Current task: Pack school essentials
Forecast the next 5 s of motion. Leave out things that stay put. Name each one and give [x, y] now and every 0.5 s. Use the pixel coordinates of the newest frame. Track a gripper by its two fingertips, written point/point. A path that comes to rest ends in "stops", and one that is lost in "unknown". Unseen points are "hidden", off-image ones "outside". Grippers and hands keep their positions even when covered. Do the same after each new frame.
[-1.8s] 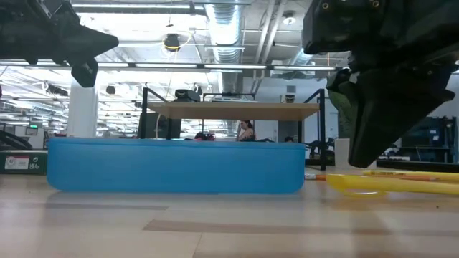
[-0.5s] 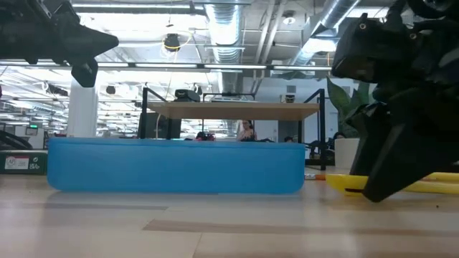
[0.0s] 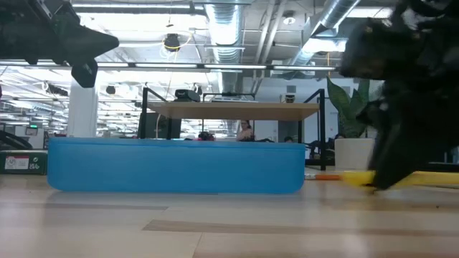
yellow highlighter with clip: [416, 179] [298, 81] [227, 118] hidden hidden hidden hidden hidden hidden hidden hidden
yellow highlighter with black lettering: [415, 176] [415, 176] [415, 176] [415, 176] [415, 176] [415, 176] [415, 176] [415, 176] [417, 175] [422, 175] [427, 175]
robot's left gripper: [118, 44]/[118, 44] [118, 45]/[118, 45] [113, 39]/[113, 39] [113, 41]/[113, 41] [110, 59]/[110, 59] [113, 45]/[113, 45] [122, 41]/[122, 41] [124, 45]/[124, 45] [125, 35]/[125, 35] stops
robot's right gripper: [372, 186]/[369, 186] [254, 71]/[253, 72] [171, 110]/[172, 112] [163, 151]/[169, 153] [229, 78]/[229, 84] [314, 95]/[313, 99] [347, 130]/[350, 130] [373, 144]/[377, 144] [406, 164]/[414, 163] [426, 183]/[435, 179] [443, 182]/[444, 182]

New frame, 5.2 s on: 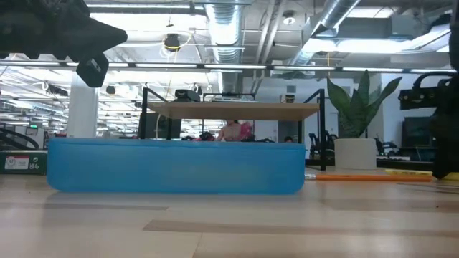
yellow highlighter with black lettering: [429, 175] [422, 175] [420, 175] stops
robot's right gripper: [440, 177]/[441, 176] [418, 160]/[419, 160] [445, 159]/[447, 159] [449, 183]/[453, 183] [458, 184]/[458, 184] outside [456, 169]/[456, 168] outside outside outside outside

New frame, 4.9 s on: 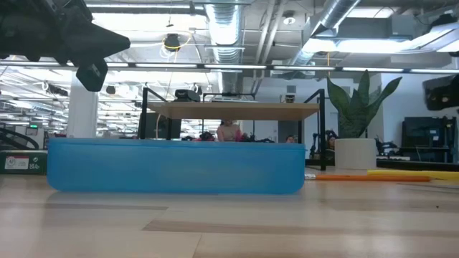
robot's right gripper: outside outside/[455, 173] [449, 188]/[443, 182] [445, 181]/[444, 181] [440, 173]/[440, 173] [437, 172]/[437, 172] [411, 141]/[411, 141] [435, 152]/[432, 147] [458, 191]/[455, 184] outside [449, 166]/[449, 165]

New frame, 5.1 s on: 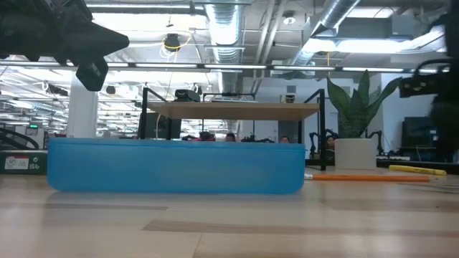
yellow highlighter with black lettering: [417, 170] [417, 170] [417, 170] [410, 171] [402, 172] [392, 174] [390, 174] [390, 174] [395, 174] [403, 173] [398, 173]
robot's right gripper: [439, 158]/[439, 157] [413, 159]/[426, 152] [412, 176]/[430, 170] [414, 178]/[418, 177] [420, 180]/[420, 180] [403, 168]/[403, 168] [383, 154]/[383, 154] [357, 174]/[364, 170] [354, 184]/[356, 182] [354, 173]/[355, 173] [348, 159]/[348, 159]

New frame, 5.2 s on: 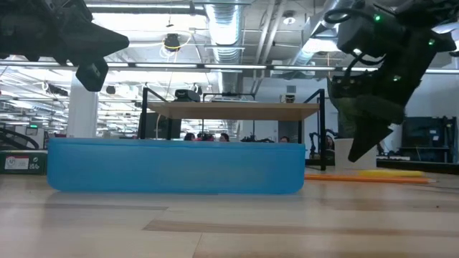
yellow highlighter with black lettering: [392, 173] [391, 173] [392, 174] [395, 173] [380, 165] [365, 158] [255, 138] [82, 111] hidden hidden hidden
robot's left gripper: [128, 42]/[128, 42] [128, 42]/[128, 42] [128, 42]/[128, 42] [128, 42]/[128, 42] [128, 42]/[128, 42] [128, 42]/[128, 42] [128, 42]/[128, 42] [128, 41]/[128, 41] [127, 42]/[127, 42] [117, 30]/[117, 30] outside
robot's right gripper: [349, 159]/[349, 159] [388, 171]/[377, 164] [400, 189]/[388, 182] [390, 184]/[389, 184] [368, 171]/[368, 171] [356, 161]/[356, 161] [332, 142]/[332, 142] [261, 87]/[261, 87] [228, 111]/[228, 111] [246, 58]/[246, 58] [290, 37]/[290, 37]

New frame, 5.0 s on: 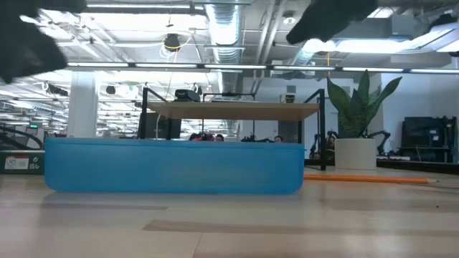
teal pencil: hidden hidden hidden hidden hidden hidden [4, 184] [4, 184] [4, 184] [4, 184] [10, 176]
robot's right gripper: [290, 37]/[290, 37] [294, 21]/[294, 21] [287, 7]/[287, 8] [288, 7]/[287, 7] [287, 7]/[286, 8] [287, 7]/[287, 8] [285, 8]/[284, 8] [283, 9]/[283, 9] stops

